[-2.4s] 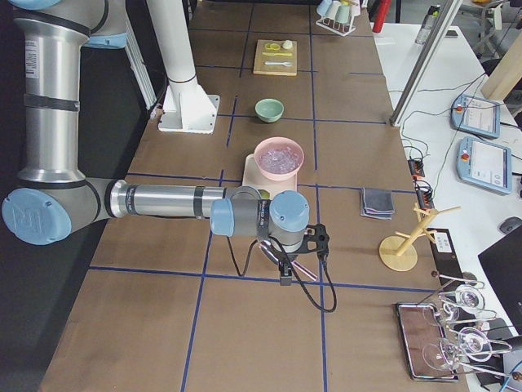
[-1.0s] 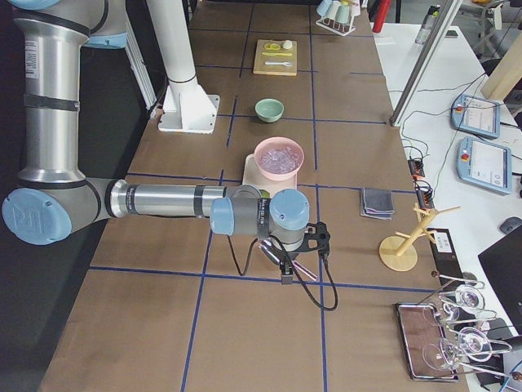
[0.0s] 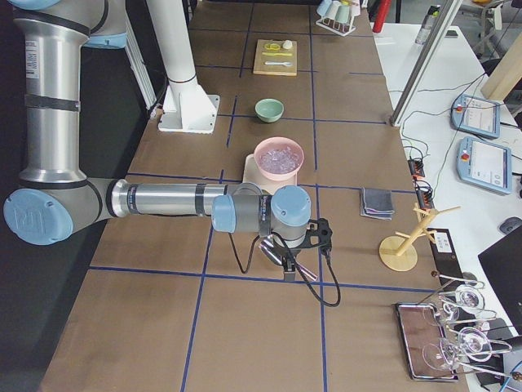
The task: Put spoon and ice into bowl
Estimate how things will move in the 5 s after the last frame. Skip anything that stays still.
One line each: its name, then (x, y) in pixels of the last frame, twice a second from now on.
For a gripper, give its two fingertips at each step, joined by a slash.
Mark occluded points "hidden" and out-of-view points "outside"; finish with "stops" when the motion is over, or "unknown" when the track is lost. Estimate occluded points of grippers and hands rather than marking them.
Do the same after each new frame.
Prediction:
robot's left gripper: outside (292, 15)/(290, 22) (286, 37)/(284, 44) (284, 49)/(281, 57) (281, 55)/(279, 63) (281, 57)/(279, 65) (280, 59)/(279, 65) (280, 60)/(279, 65) (280, 62)/(280, 65) (280, 62)/(279, 63) (278, 56)/(278, 57)
robot's right gripper: (286, 245)/(288, 274) (286, 244)/(288, 273) (286, 244)/(288, 273) (286, 244)/(288, 274) (286, 244)/(288, 274) (286, 244)/(288, 273) (286, 244)/(289, 274) (286, 244)/(289, 273) (286, 244)/(289, 273) (287, 244)/(289, 273) (291, 236)/(295, 265)

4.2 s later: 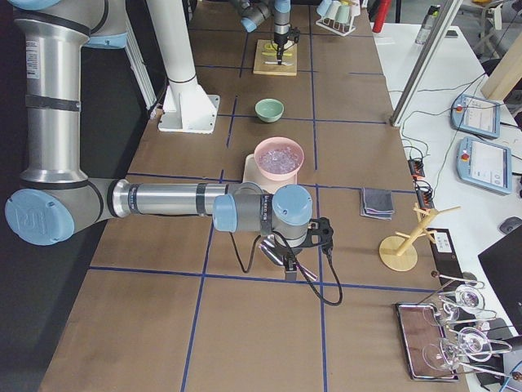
white plastic spoon: (279, 63) (278, 58) (275, 60) (266, 75) (263, 89) (263, 96) (263, 103) (263, 109) hidden hidden hidden
robot's left gripper: (280, 62)/(280, 64) (279, 59)/(278, 61) (278, 57)/(278, 59) (267, 74)/(267, 76) (265, 89)/(265, 91) (265, 98)/(265, 100) (266, 101)/(266, 104) (267, 94)/(267, 104) (279, 75)/(278, 85) (285, 46)/(282, 54) (286, 22)/(283, 30)
robot's right gripper: (287, 244)/(289, 273) (288, 241)/(291, 270) (293, 233)/(297, 262) (296, 225)/(299, 254) (301, 193)/(303, 219) (299, 162)/(300, 187) (297, 155)/(297, 178) (296, 151)/(296, 174) (294, 142)/(294, 164) (287, 137)/(287, 156) (278, 140)/(279, 157)

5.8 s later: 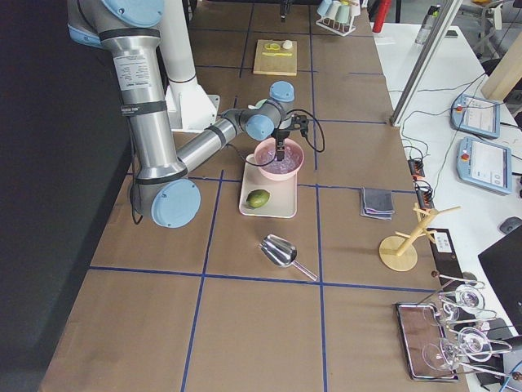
clear ice cube: (275, 159) (275, 159) (275, 159) (275, 159) (276, 144) (277, 127) (276, 113) (272, 104) (270, 109) (268, 115) (268, 115)
robot's left gripper: (287, 14)/(283, 22) (287, 14)/(283, 22) (287, 13)/(283, 21) (287, 13)/(283, 21) (287, 14)/(283, 21) (288, 12)/(283, 20) outside/(288, 7) outside outside stops
robot's right gripper: (278, 144)/(279, 160) (275, 147)/(276, 161) (273, 149)/(274, 163) (273, 152)/(274, 161) (273, 149)/(274, 154) (276, 130)/(277, 135) (275, 106)/(275, 111) (271, 99)/(271, 103) (270, 96)/(271, 102) (274, 86)/(275, 100) (286, 93)/(289, 107)

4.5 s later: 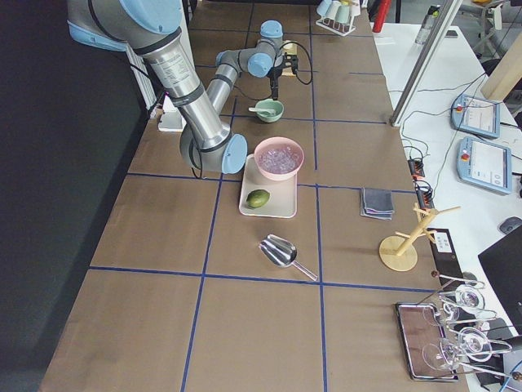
robot's right gripper: (274, 86)/(275, 100) (286, 93)/(289, 107) (305, 122)/(312, 139) (305, 174)/(316, 196) (295, 229)/(302, 257) (289, 260)/(295, 291) stops

